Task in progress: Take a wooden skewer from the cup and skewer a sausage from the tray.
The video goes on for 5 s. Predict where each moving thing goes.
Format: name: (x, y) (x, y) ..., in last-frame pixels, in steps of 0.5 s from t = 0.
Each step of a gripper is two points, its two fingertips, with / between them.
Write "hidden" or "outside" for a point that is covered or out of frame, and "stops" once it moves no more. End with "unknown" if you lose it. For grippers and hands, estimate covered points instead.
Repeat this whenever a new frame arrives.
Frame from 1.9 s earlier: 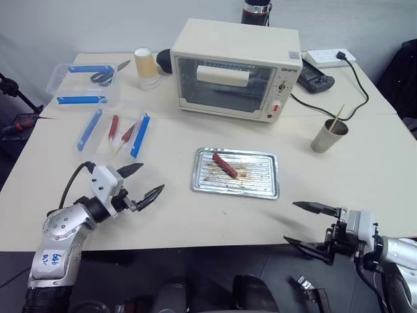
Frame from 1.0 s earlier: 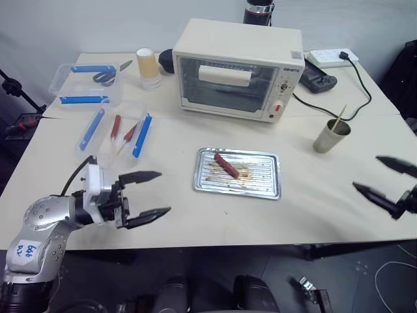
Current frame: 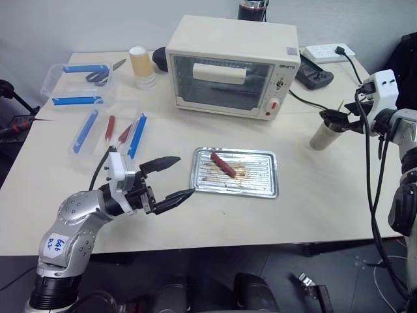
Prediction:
wooden skewer: (332, 123) (330, 122) (333, 118) (313, 80) (286, 81) (259, 93) (237, 102) (232, 106) (151, 168) (135, 177) (139, 176)
left gripper: (181, 158)/(195, 189) (181, 158)/(196, 189) (181, 157)/(196, 189) (195, 138)/(212, 167) (209, 122)/(223, 144) (222, 109)/(233, 124) (235, 99)/(240, 106) (230, 106)/(233, 110) (156, 164)/(160, 168) (139, 173)/(142, 176) (144, 171)/(147, 175)
right gripper: (344, 106)/(319, 113) (334, 105)/(329, 108) (339, 98)/(337, 100) (332, 49)/(330, 51) (309, 49)/(306, 52) (283, 65)/(279, 68) (262, 77)/(257, 81) (265, 91)/(263, 102) (307, 161)/(293, 185) (236, 145)/(222, 169) (212, 151)/(201, 168)

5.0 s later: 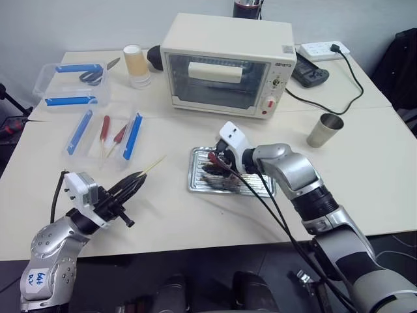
wooden skewer: (139, 176) (141, 175) (151, 187) (164, 193) (170, 193) (173, 193) (176, 193) (179, 193) stops
red sausage: (221, 164) (216, 164) (221, 170) (225, 179) (225, 181) (226, 182) (228, 184) stops
left gripper: (144, 171)/(147, 175) (145, 171)/(148, 174) (157, 184)/(159, 187) (169, 189)/(171, 194) (174, 190)/(176, 194) (177, 190)/(179, 194) (179, 190)/(181, 195) (181, 190)/(183, 195) stops
right gripper: (212, 151)/(201, 168) (209, 156)/(202, 168) (213, 165)/(211, 174) (215, 175)/(216, 184) (216, 177)/(216, 186) (217, 179)/(218, 188) (218, 180)/(220, 189) stops

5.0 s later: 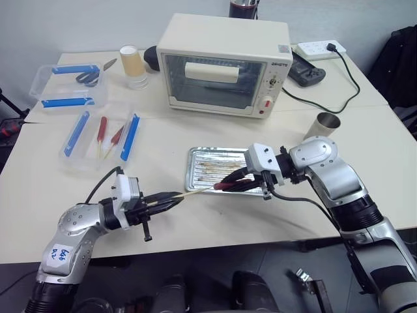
wooden skewer: (181, 195) (185, 195) (199, 194) (208, 193) (210, 194) (212, 193) (213, 192) (214, 191) (219, 190) (209, 194) (173, 197)
red sausage: (231, 185) (229, 186) (239, 187) (245, 188) (248, 189) (249, 188) (250, 186) (251, 185) (253, 185) (245, 189) (208, 188)
left gripper: (183, 193)/(184, 198) (187, 193)/(189, 198) (201, 191)/(202, 196) (209, 191)/(210, 196) (211, 192)/(212, 198) (212, 191)/(213, 196) (213, 190)/(215, 195) (214, 189)/(216, 194) (218, 188)/(219, 192) (209, 192)/(210, 197) (174, 195)/(175, 200)
right gripper: (220, 182)/(222, 190) (219, 184)/(221, 193) (214, 188)/(217, 197) (213, 187)/(217, 200) (213, 180)/(220, 202) (219, 183)/(225, 199) (225, 185)/(230, 197) (231, 186)/(233, 195) (234, 186)/(236, 194) (239, 182)/(243, 197) (257, 168)/(261, 196)

